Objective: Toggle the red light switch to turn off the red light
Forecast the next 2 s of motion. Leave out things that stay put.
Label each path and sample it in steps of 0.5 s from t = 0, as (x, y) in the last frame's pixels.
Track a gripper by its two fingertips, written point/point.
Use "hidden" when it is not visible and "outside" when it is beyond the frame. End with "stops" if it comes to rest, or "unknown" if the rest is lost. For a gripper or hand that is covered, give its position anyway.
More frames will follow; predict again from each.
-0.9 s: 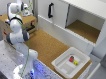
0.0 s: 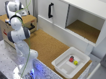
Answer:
gripper: (20, 16)/(14, 17) (13, 15)/(7, 17) (9, 16)/(3, 18) (8, 15)/(3, 17) (7, 15)/(4, 16)

